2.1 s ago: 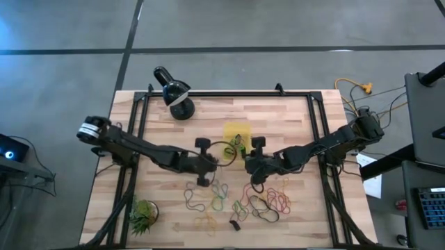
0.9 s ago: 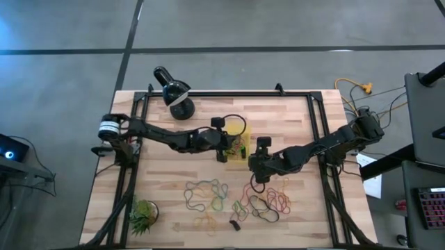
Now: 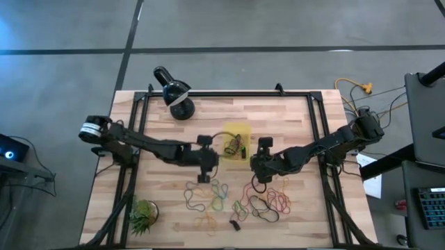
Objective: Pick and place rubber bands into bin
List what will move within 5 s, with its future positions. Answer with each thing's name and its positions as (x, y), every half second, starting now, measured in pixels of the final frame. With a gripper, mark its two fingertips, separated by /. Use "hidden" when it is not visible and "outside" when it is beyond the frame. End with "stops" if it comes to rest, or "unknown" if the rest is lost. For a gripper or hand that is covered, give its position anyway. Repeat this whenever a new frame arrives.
black rubber band: (264, 209) (264, 209) (264, 209) (264, 209) (264, 209) (264, 209) (264, 209) (255, 196) (261, 189) (254, 171) (248, 153)
robot's left gripper: (218, 156)/(218, 162) (215, 166)/(214, 171) stops
robot's right gripper: (254, 158)/(254, 155) (255, 180)/(254, 177) (255, 199)/(255, 196) (254, 198)/(253, 195) (254, 196)/(253, 194) (253, 197)/(252, 194) (253, 195)/(253, 195) (251, 182)/(251, 182) (260, 177)/(260, 177) (262, 174)/(262, 174) (257, 151)/(257, 151)

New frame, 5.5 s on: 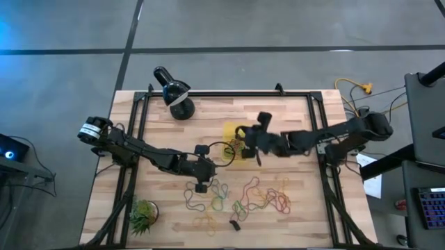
gray-blue rubber band: (202, 185) (202, 185) (202, 185) (202, 185) (202, 185) (202, 185) (203, 184) (210, 176) (221, 161) (232, 143) (235, 141)
robot's left gripper: (217, 167)/(217, 172) (216, 167)/(216, 172) (216, 167)/(216, 172) (209, 172)/(209, 177) (209, 176)/(209, 181) (206, 178)/(206, 183) (205, 177)/(205, 177) (213, 166)/(213, 166) (226, 151)/(226, 151) (231, 129)/(231, 129) (234, 124)/(234, 125)
robot's right gripper: (242, 126)/(242, 126) (235, 127)/(235, 127) (235, 136)/(235, 131) (242, 150)/(242, 144) (246, 174)/(245, 169) (252, 188)/(251, 184) (252, 188)/(251, 185) (255, 183)/(255, 181) (256, 179)/(256, 177) stops

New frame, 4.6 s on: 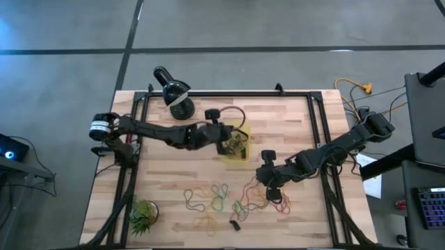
green rubber band: (240, 210) (240, 210) (240, 210) (240, 210) (240, 210) (240, 210) (240, 210) (240, 210) (239, 210) (240, 189) (236, 158)
robot's left gripper: (232, 125)/(232, 125) (234, 125)/(235, 127) (234, 125)/(235, 130) (227, 152)/(227, 157) (218, 180)/(217, 185) stops
robot's right gripper: (257, 178)/(257, 175) (256, 177)/(256, 174) (258, 176)/(258, 174) (256, 178)/(256, 176) (247, 197)/(246, 195) (239, 203)/(238, 201) (239, 203)/(236, 198) (236, 205)/(234, 200) (236, 201)/(236, 201) (238, 181)/(238, 181) (237, 140)/(237, 140)

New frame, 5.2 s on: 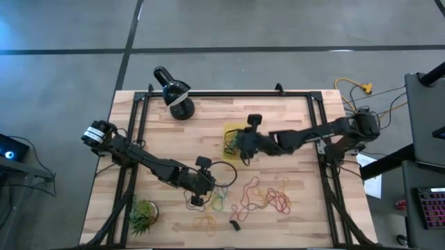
teal rubber band: (220, 191) (220, 191) (220, 191) (220, 191) (220, 191) (220, 191) (220, 191) (220, 191) (220, 191) (220, 188) (219, 178)
robot's left gripper: (215, 180)/(214, 186) (215, 180)/(214, 186) (215, 180)/(214, 186) (218, 186)/(216, 191) (218, 182)/(217, 187) (218, 183)/(216, 188) (217, 183)/(216, 188) (219, 186)/(218, 189) (219, 185)/(219, 185) (221, 181)/(221, 181) (223, 169)/(223, 169)
robot's right gripper: (238, 129)/(238, 129) (236, 132)/(236, 131) (238, 133)/(238, 127) (239, 158)/(238, 151) (241, 175)/(240, 170) (242, 178)/(241, 173) stops

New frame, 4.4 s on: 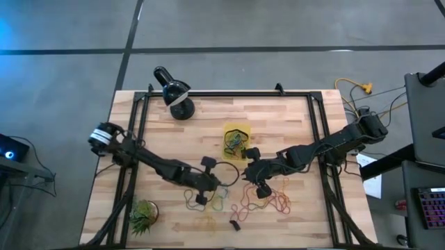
teal rubber band: (220, 190) (218, 181) (225, 167) (236, 141) stops
robot's left gripper: (220, 183)/(220, 183) (222, 171)/(222, 171) (230, 158)/(230, 158) (235, 132)/(235, 132) (235, 133)/(235, 134) (232, 138)/(233, 141) (224, 169)/(223, 172) stops
robot's right gripper: (243, 178)/(242, 175) (244, 178)/(243, 175) (245, 178)/(245, 175) (249, 177)/(248, 174) (250, 177)/(249, 174) (252, 177)/(252, 174) (255, 188)/(254, 186) (262, 199)/(261, 196) (263, 195)/(263, 193) stops

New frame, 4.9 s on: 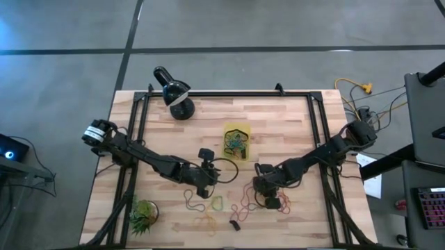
yellow rubber band: (261, 196) hidden hidden hidden hidden hidden (237, 146) stops
robot's left gripper: (220, 170)/(220, 173) (220, 170)/(220, 173) (220, 170)/(220, 173) (220, 170)/(220, 173) (220, 170)/(220, 173) (219, 170)/(218, 172) (218, 170)/(218, 172) (218, 170)/(218, 172) (213, 177)/(212, 179) (203, 185)/(203, 187) (208, 191)/(207, 193)
robot's right gripper: (261, 194)/(261, 192) (262, 195)/(262, 192) (262, 194)/(262, 194) (261, 186)/(261, 185) (248, 159)/(248, 159) (244, 134)/(244, 134) (240, 129)/(240, 129) (241, 138)/(241, 137) (239, 149)/(239, 142) (242, 172)/(240, 166) (248, 181)/(246, 176)

